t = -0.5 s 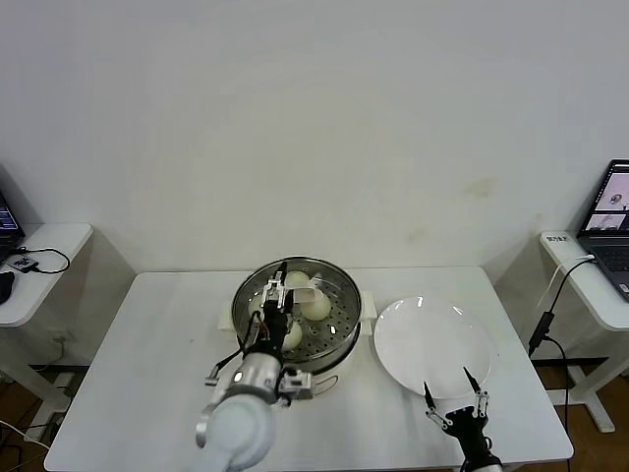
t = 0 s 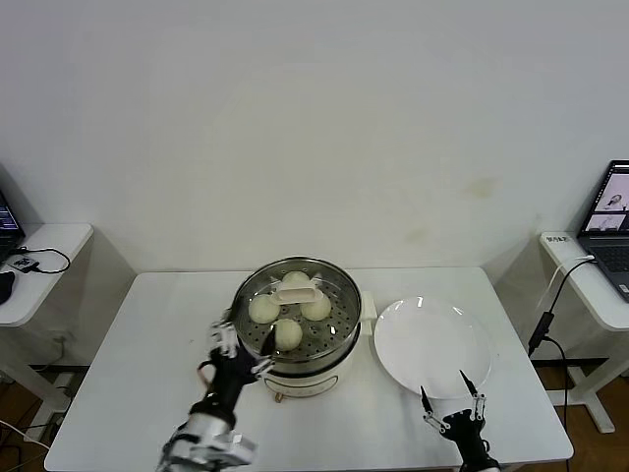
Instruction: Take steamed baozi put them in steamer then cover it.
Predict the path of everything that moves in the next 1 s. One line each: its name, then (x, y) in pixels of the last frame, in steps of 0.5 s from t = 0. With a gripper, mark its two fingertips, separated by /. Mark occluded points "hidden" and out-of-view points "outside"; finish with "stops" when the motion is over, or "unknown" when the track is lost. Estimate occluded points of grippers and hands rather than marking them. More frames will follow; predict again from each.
robot's left gripper: (251, 293)/(280, 323) (167, 332)/(217, 341) (135, 374)/(181, 371)
robot's right gripper: (463, 372)/(425, 385) (455, 375)/(416, 390) (446, 380)/(407, 396)

